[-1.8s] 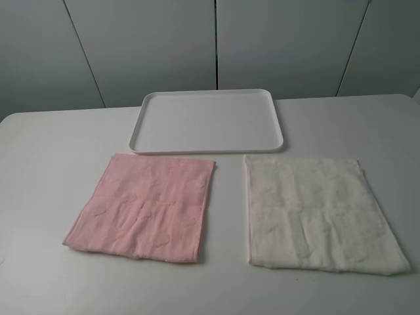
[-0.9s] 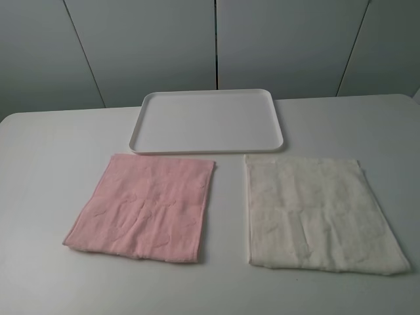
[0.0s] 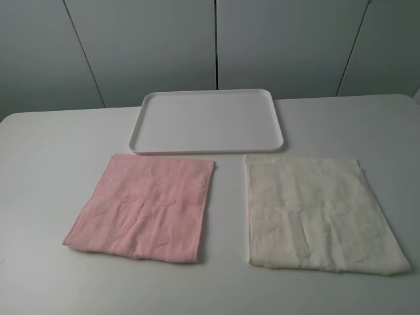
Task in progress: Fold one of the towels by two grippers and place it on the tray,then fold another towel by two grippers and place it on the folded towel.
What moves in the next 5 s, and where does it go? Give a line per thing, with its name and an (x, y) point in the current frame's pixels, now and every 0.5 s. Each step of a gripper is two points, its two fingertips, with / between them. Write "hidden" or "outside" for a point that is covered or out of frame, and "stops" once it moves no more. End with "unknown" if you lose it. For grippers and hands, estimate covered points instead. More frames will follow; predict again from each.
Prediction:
left gripper: outside outside outside (62, 124)/(62, 122) (119, 95)/(120, 92) (146, 122)/(149, 119) (180, 173)/(192, 170) (207, 219)/(225, 214) (225, 255)/(242, 247) (243, 291)/(259, 280) (250, 304)/(266, 292)
right gripper: outside outside outside outside outside (401, 166)/(398, 161) (412, 210)/(402, 202) (419, 239)/(407, 229) (419, 241)/(412, 233) (419, 243)/(416, 236) (418, 264)/(417, 247)

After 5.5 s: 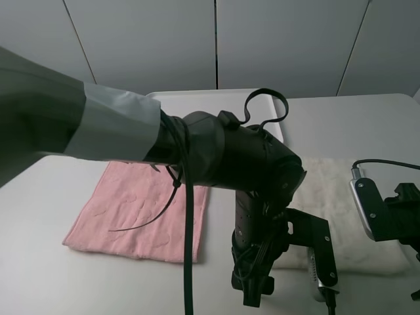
cream towel: (319, 216) (319, 216) (318, 215) (318, 216) (319, 220) (319, 220) (319, 219) (320, 212) (321, 204) (321, 196) (321, 188)
left gripper: (251, 305)/(267, 292) (252, 305)/(267, 292) (252, 305)/(267, 292) (254, 303)/(268, 291) (257, 301)/(271, 289) (253, 299)/(268, 287) (254, 296)/(269, 284) (260, 271)/(270, 262) (266, 246)/(271, 241) (272, 224)/(273, 221) (276, 205)/(278, 202)
right gripper: (415, 297)/(417, 262) (417, 309)/(416, 273) (411, 307)/(407, 273) (403, 291)/(396, 270) (395, 273)/(387, 268) (395, 273)/(387, 268) (395, 272)/(387, 267) (393, 262)/(386, 257) (391, 252)/(385, 247) (384, 237)/(379, 232) (374, 216)/(370, 211)

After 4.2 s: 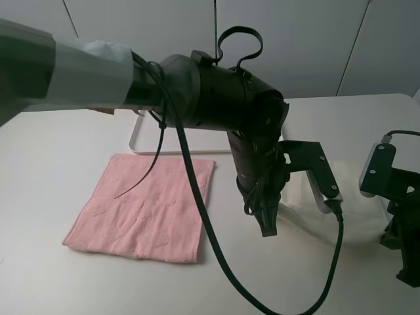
cream towel: (322, 200) (321, 192) (321, 184) (321, 176) (320, 181) stops
left gripper: (269, 234)/(271, 230) (274, 215)/(275, 212) (279, 196)/(280, 193) (283, 177)/(284, 174) (275, 162)/(278, 156) (244, 156)/(267, 158) (224, 157)/(259, 172) (224, 164)/(259, 179) (223, 167)/(257, 183) stops
right gripper: (390, 247)/(384, 242) (379, 227)/(375, 222) (369, 206)/(366, 201) (359, 186)/(357, 181) (356, 167)/(351, 159) (359, 167)/(371, 157) (352, 173)/(405, 167) (352, 175)/(404, 168) (352, 177)/(404, 169) (360, 175)/(411, 168) (367, 177)/(418, 172)

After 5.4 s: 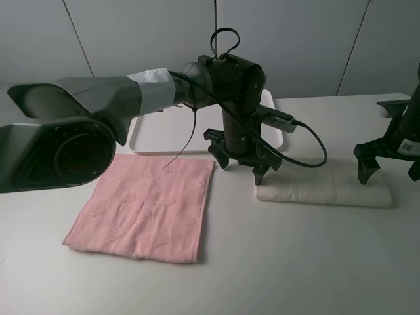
cream towel: (320, 181) (320, 181) (320, 181) (320, 181) (320, 181) (320, 179) (320, 178) (313, 176) (301, 173) (289, 174) (284, 173)
right gripper: (363, 183)/(414, 180) (357, 188)/(407, 187) (356, 188)/(397, 189) (357, 188)/(379, 186) (359, 187)/(363, 184) (360, 181)/(364, 178) (361, 175)/(365, 173) (347, 169)/(352, 167) (320, 159)/(324, 161) (294, 162)/(298, 166) (284, 160)/(288, 164)

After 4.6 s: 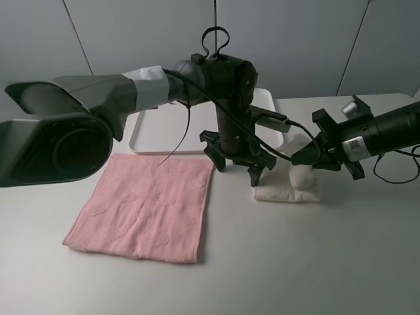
cream towel: (287, 173) (283, 173) (279, 173) (278, 174) (279, 173) (278, 173) (279, 173) (279, 173) (278, 172) (276, 171) (264, 124)
left gripper: (220, 171)/(253, 186) (220, 170)/(252, 186) (220, 167)/(252, 182) (223, 134)/(256, 144) (223, 125)/(256, 132) (217, 121)/(249, 125) (217, 121)/(249, 124) (218, 121)/(250, 124) (219, 120)/(251, 123) (221, 118)/(253, 118) (188, 80)/(217, 79)
right gripper: (291, 159)/(295, 163) (281, 160)/(285, 164) (272, 161)/(276, 165) (273, 161)/(276, 165) (265, 143)/(278, 161) (269, 135)/(286, 151) (278, 145)/(297, 161) (287, 157)/(309, 173) (283, 165)/(305, 174) (283, 168)/(290, 170) (272, 116)/(277, 119)

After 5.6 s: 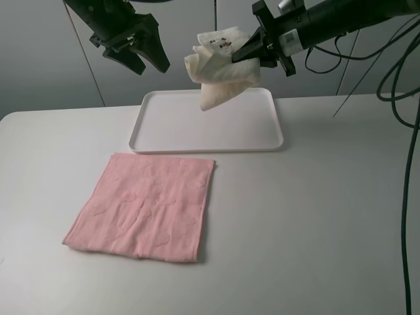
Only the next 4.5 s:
cream towel: (223, 67) (198, 72) (202, 91) (206, 111) (207, 115) stops
left gripper: (141, 73)/(165, 71) (114, 81)/(139, 83) (112, 82)/(137, 84) (110, 83)/(136, 84) (101, 102)/(120, 103) (91, 127)/(101, 125) (55, 163)/(77, 162) (14, 215)/(59, 211) (6, 260)/(51, 247) (16, 279)/(59, 269)
right gripper: (232, 58)/(238, 62) (207, 66)/(212, 69) (204, 80)/(220, 91) (202, 95)/(228, 113) (223, 107)/(252, 116) (250, 118)/(279, 114) (244, 173)/(272, 162) (213, 242)/(222, 234) (198, 275)/(189, 269) (189, 291)/(183, 282)

